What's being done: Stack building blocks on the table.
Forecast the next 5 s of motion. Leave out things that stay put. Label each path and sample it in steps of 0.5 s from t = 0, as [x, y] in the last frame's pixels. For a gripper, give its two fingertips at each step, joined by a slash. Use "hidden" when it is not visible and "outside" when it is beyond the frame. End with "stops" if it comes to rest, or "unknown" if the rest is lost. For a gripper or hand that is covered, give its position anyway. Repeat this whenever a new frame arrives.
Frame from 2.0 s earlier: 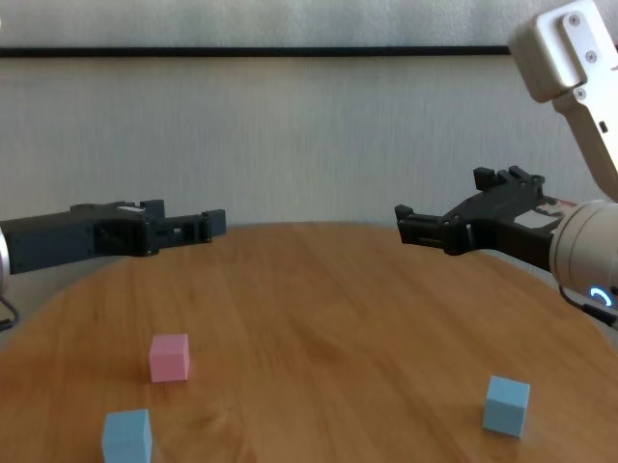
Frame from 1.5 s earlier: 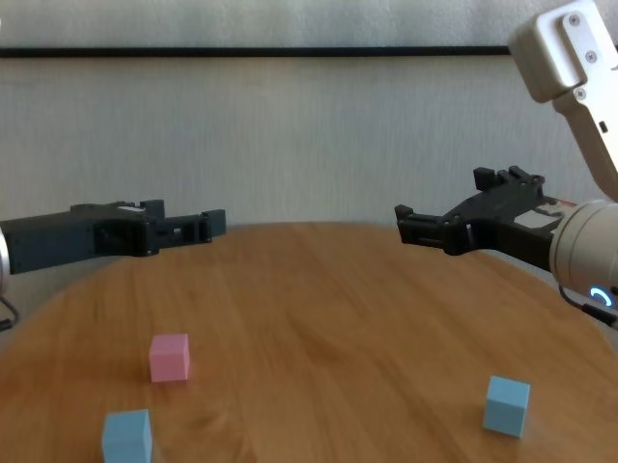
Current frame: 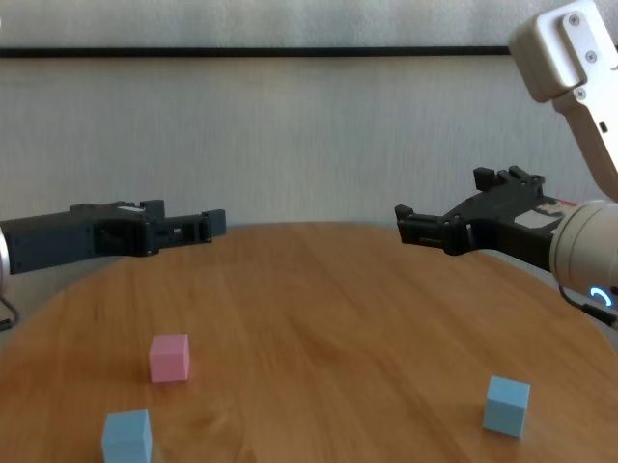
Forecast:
robot's left gripper: [170, 210]/[225, 219] [173, 255]/[228, 268] [157, 308]/[220, 330] [127, 343]/[197, 369] [108, 364]/[182, 388] [112, 381]/[190, 401] [95, 397]/[175, 417] [94, 405]/[173, 426] [101, 410]/[179, 430] [103, 413]/[181, 432] [107, 415]/[178, 432]

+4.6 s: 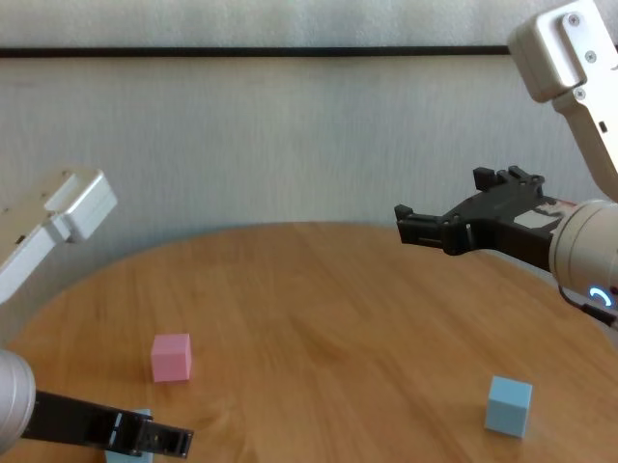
light blue cube: [128, 439] [128, 439] [132, 440] [165, 421] [230, 383] [314, 395] [295, 401] [286, 407] [278, 417] stops
robot's left gripper: [104, 414]/[181, 433] [109, 415]/[176, 432] [120, 417]/[167, 429] [152, 395]/[191, 405] [241, 360]/[278, 373] [299, 365]/[333, 384] [290, 370]/[321, 394] [284, 368]/[323, 399] [284, 319]/[342, 355] [210, 222]/[283, 246] [140, 200]/[219, 223]

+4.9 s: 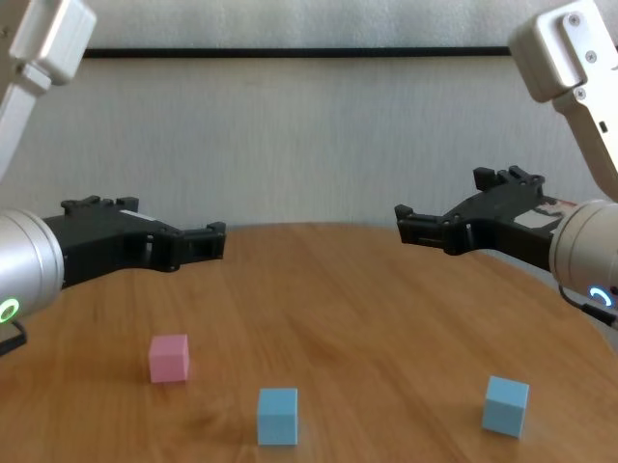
robot's right gripper: [392, 212]/[464, 181] [401, 240]/[471, 210] [437, 313]/[503, 275] [471, 373]/[528, 324] [469, 392]/[521, 344] [467, 407]/[514, 359] [465, 421]/[511, 374] [466, 424]/[510, 377] [467, 426]/[510, 379] [465, 428]/[508, 382] [464, 427]/[506, 384]

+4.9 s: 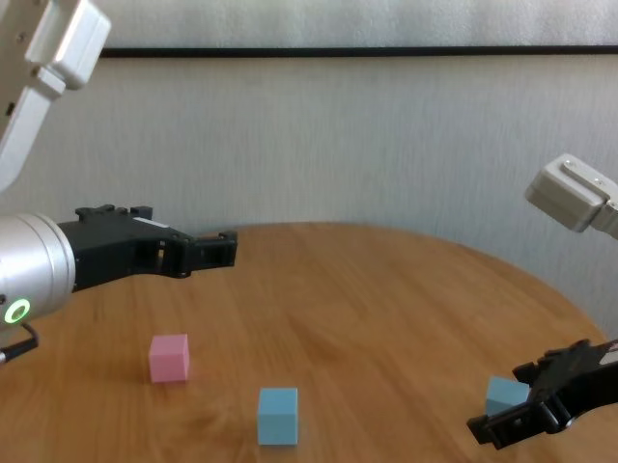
light blue cube: [507, 406] [506, 406] [498, 403] [448, 362] [342, 319] [289, 343] [280, 360] [281, 366] [277, 367] [278, 375] [277, 375]
robot's right gripper: [464, 427]/[506, 383] [468, 422]/[500, 388] [470, 408]/[489, 388] [403, 354]/[420, 337] [303, 328]/[323, 310] [261, 358]/[281, 337] [258, 371]/[278, 351] [257, 372]/[277, 352] [255, 376]/[274, 356] [255, 383]/[274, 363] [254, 383]/[272, 364]

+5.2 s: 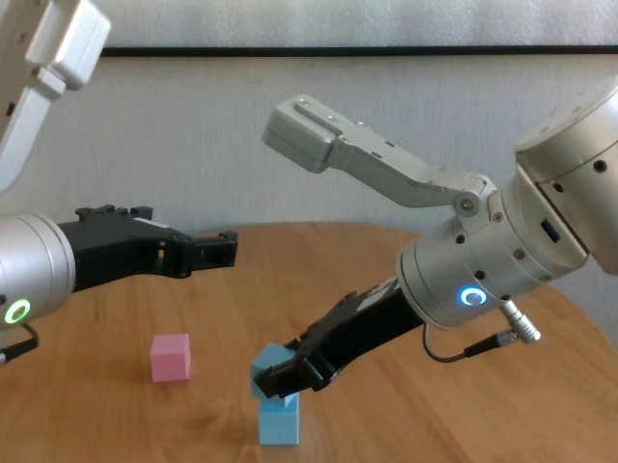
robot's left gripper: [148, 207]/[226, 230] [148, 207]/[226, 230] [148, 207]/[226, 230] [148, 207]/[226, 230] [148, 207]/[226, 230] [152, 208]/[229, 231] [175, 221]/[250, 244] [177, 250]/[252, 272] [169, 272]/[245, 291] [155, 283]/[231, 302] [148, 296]/[223, 314]
robot's right gripper: [253, 383]/[272, 363] [246, 389]/[276, 358] [243, 362]/[291, 317] [295, 284]/[351, 241] [392, 213]/[452, 171] [422, 177]/[486, 135] stops

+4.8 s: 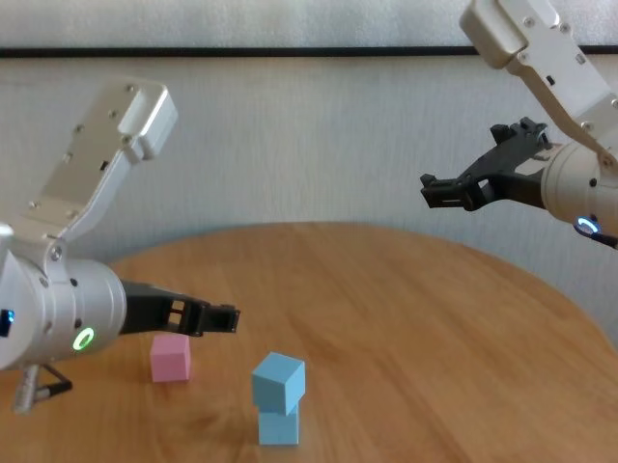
pink cube: [170, 358] [170, 358] [170, 358] [170, 358] [170, 358] [170, 358] [170, 358] [177, 358] [184, 358] [187, 349] [184, 328]
robot's left gripper: [149, 290]/[225, 309] [143, 303]/[217, 320] [135, 309]/[209, 326] [130, 317]/[203, 332] [128, 323]/[201, 337] [129, 325]/[202, 339] [135, 326]/[197, 337] [147, 328]/[186, 335] [163, 327]/[192, 333] [183, 315]/[211, 323] [180, 286]/[206, 296]

